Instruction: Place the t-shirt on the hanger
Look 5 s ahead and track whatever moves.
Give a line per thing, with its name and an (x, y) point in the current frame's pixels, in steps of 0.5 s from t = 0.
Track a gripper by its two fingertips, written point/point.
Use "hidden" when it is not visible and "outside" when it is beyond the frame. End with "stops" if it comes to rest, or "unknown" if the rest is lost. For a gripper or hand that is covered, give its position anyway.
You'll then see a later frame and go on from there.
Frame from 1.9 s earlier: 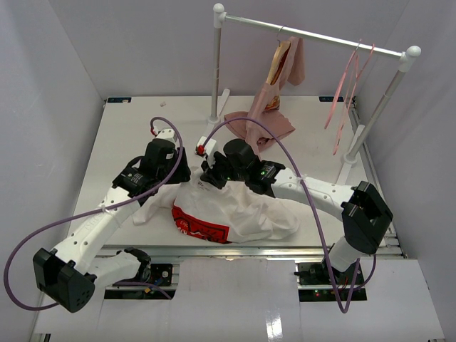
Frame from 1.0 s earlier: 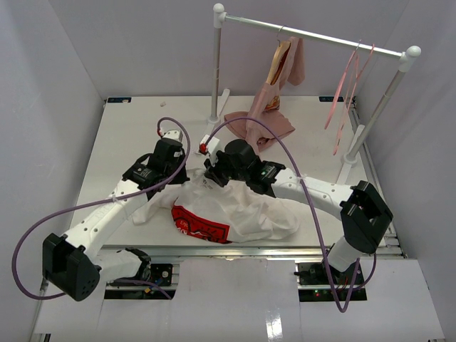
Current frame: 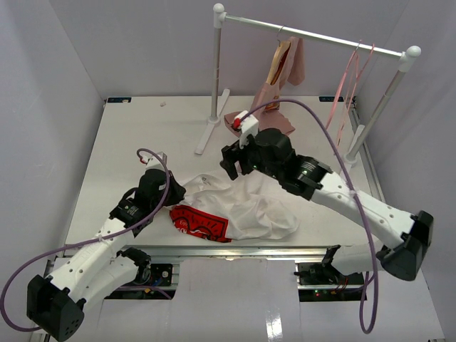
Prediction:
pink plastic hanger with metal hook: (341, 87) (341, 87) (341, 87) (341, 87) (341, 87) (344, 87) (344, 85) (339, 76) (324, 100) (324, 124) (269, 164)
robot's left gripper: (183, 189)/(183, 189) (184, 191)/(184, 191) (187, 191)/(187, 191) (188, 191)/(188, 191) (188, 191)/(188, 191) (189, 191)/(189, 191) (190, 190)/(190, 190) (192, 190)/(192, 190) (193, 188)/(193, 188) (190, 183)/(190, 183) (188, 175)/(188, 175)
robot's right gripper: (221, 163)/(239, 149) (264, 130)/(289, 125) (308, 107)/(337, 108) (322, 101)/(345, 102) (328, 98)/(340, 98) (337, 95)/(340, 95) (338, 94)/(339, 94) (340, 87)/(341, 86) (327, 111)/(328, 110) (336, 144)/(336, 144) (285, 176)/(285, 176)

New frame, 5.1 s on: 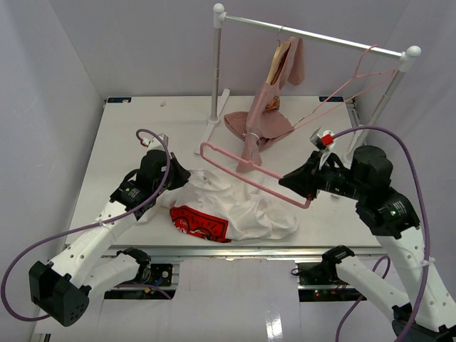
white t-shirt with red print: (223, 206) (221, 203) (221, 202) (221, 202) (221, 202) (225, 199) (225, 199) (216, 207) (212, 209) (211, 212) (209, 214)
pink plastic hanger with metal hook: (255, 173) (249, 190) (244, 189) (238, 187) (222, 186) (207, 173) (215, 192) (220, 207) (213, 207) (211, 212) (209, 214)
robot's left gripper: (188, 173)/(188, 173) (184, 158)/(184, 158) (185, 161)/(185, 161) (190, 163)/(190, 163) (198, 163)/(198, 163) (205, 165)/(205, 165) (193, 162)/(204, 171) (195, 165)/(203, 177) (207, 190)/(210, 206) (206, 205)/(208, 214) (208, 213)/(208, 213)
robot's right gripper: (279, 180)/(279, 179) (275, 202)/(275, 201) (271, 192)/(271, 191) (264, 193)/(264, 193) (248, 190)/(249, 190) (230, 176)/(230, 176) (238, 194)/(238, 193) (247, 209)/(247, 209) (241, 207)/(241, 206) (241, 211)/(241, 210) (241, 206)/(241, 206)

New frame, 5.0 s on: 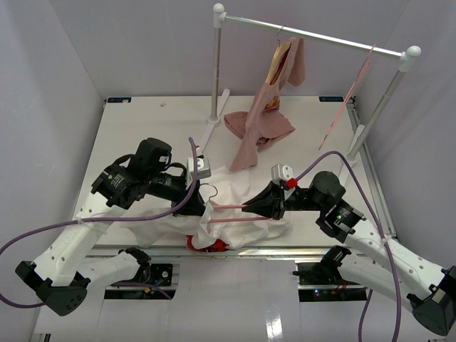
white t-shirt with red print: (209, 214) (209, 214) (210, 215) (210, 216) (214, 210) (217, 208) (216, 211) (216, 214) (218, 214) (221, 213) (227, 209)
pink plastic hanger with metal hook: (209, 214) (208, 202) (194, 190) (194, 190) (196, 192) (199, 193) (204, 197) (209, 206) (211, 210) (215, 208) (226, 195)
robot's left gripper: (208, 212)/(208, 212) (204, 204)/(205, 204) (192, 189)/(193, 190) (194, 191)/(194, 191) (190, 198)/(191, 198) (194, 194)/(195, 194) (201, 199)/(201, 200) (207, 209)/(207, 210) (210, 212)/(210, 213) (213, 212)/(213, 212) (212, 205)/(213, 207)
robot's right gripper: (241, 206)/(241, 206) (241, 184)/(249, 166) (240, 173)/(250, 165) (210, 194)/(219, 187) (235, 172)/(235, 172) (253, 148)/(253, 148) (232, 186)/(232, 186) (233, 200)/(239, 186) (217, 193)/(220, 178) (203, 193)/(204, 181) (206, 186)/(206, 186)

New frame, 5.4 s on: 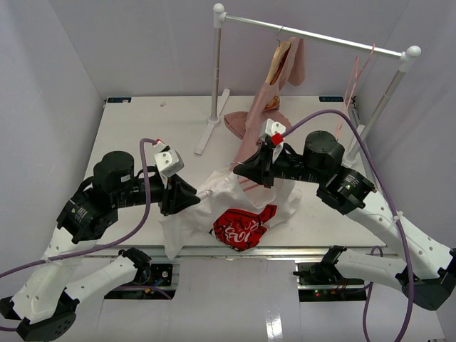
white t-shirt with red print: (232, 207) (241, 201) (246, 199) (242, 196) (233, 194) (230, 193) (237, 192) (241, 194) (253, 199) (243, 207) (239, 207)
pink plastic hanger with metal hook: (234, 185) (247, 179) (252, 176) (256, 174) (256, 177) (259, 182) (267, 175) (267, 172) (260, 177) (249, 185) (243, 186)
robot's left gripper: (198, 191)/(201, 199) (172, 187)/(179, 196) (175, 188)/(183, 195) (174, 177)/(174, 177) (149, 168)/(149, 168) (140, 162)/(140, 162) (138, 164)/(138, 164) (132, 170)/(132, 170) (149, 167)/(169, 176) (206, 165)/(214, 186) (210, 178)/(214, 200)
robot's right gripper: (233, 170)/(233, 170) (246, 159)/(246, 159) (252, 154)/(252, 154) (257, 154)/(257, 154) (256, 158)/(256, 158) (264, 170)/(264, 170) (269, 162)/(269, 162) (267, 157)/(267, 157) (262, 162)/(262, 162) (247, 169)/(247, 169) (241, 168)/(241, 168)

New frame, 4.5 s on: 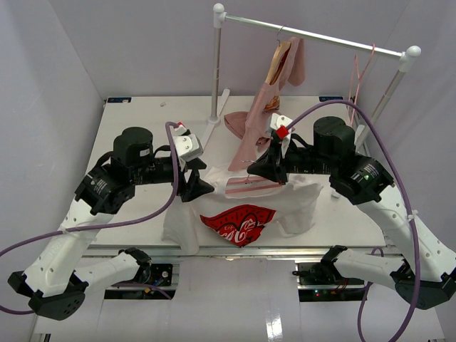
white t-shirt with red print: (242, 207) (239, 207) (241, 209) (239, 211) (241, 211) (244, 210) (238, 213) (236, 216) (237, 216) (243, 214) (255, 210)
pink plastic hanger with metal hook: (249, 185) (243, 187) (242, 196) (243, 202) (247, 203) (249, 198) (241, 204) (238, 212) (241, 211) (244, 202) (270, 193)
robot's left gripper: (207, 167)/(214, 188) (210, 178)/(214, 200) (212, 188)/(214, 199) (210, 193)/(212, 207) (209, 184)/(211, 206) (216, 201)/(216, 201) (208, 209)/(208, 209) (205, 217)/(205, 218) (208, 216)/(208, 216) (213, 198)/(213, 222) (212, 166)/(227, 181)
robot's right gripper: (247, 169)/(247, 169) (240, 168)/(240, 168) (235, 174)/(235, 174) (238, 183)/(238, 183) (243, 187)/(243, 187) (244, 182)/(244, 182) (254, 206)/(254, 177) (262, 214)/(265, 187) (260, 211)/(261, 201) (265, 210)/(265, 209) (284, 202)/(285, 201)

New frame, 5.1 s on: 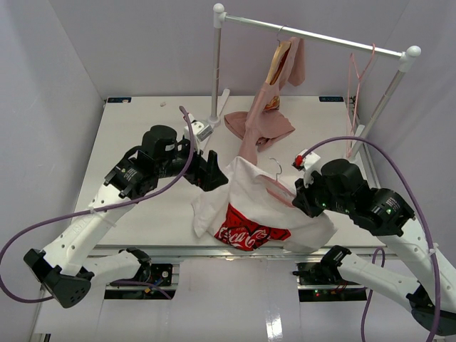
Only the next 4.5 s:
white t-shirt with red print: (257, 209) (298, 199) (309, 181) (315, 170) (307, 147) (304, 126) (313, 119) (309, 118) stops
pink plastic hanger with metal hook: (276, 191) (313, 175) (321, 152) (331, 137) (317, 100) (315, 67) (332, 60) (324, 61) stops
robot's left gripper: (211, 167)/(227, 180) (200, 165)/(220, 176) (204, 180)/(223, 185) (199, 175)/(219, 179) (200, 170)/(220, 172) (209, 190)/(225, 195) (212, 193)/(226, 198) (210, 192)/(225, 198) (208, 193)/(224, 199) (203, 190)/(220, 196)
robot's right gripper: (293, 202)/(294, 201) (322, 189)/(323, 189) (326, 160)/(327, 159) (340, 155)/(342, 155) (311, 111)/(312, 111) (313, 89)/(315, 89) (326, 82)/(327, 83) (317, 84)/(318, 84) (305, 81)/(321, 85) (297, 80)/(324, 84)

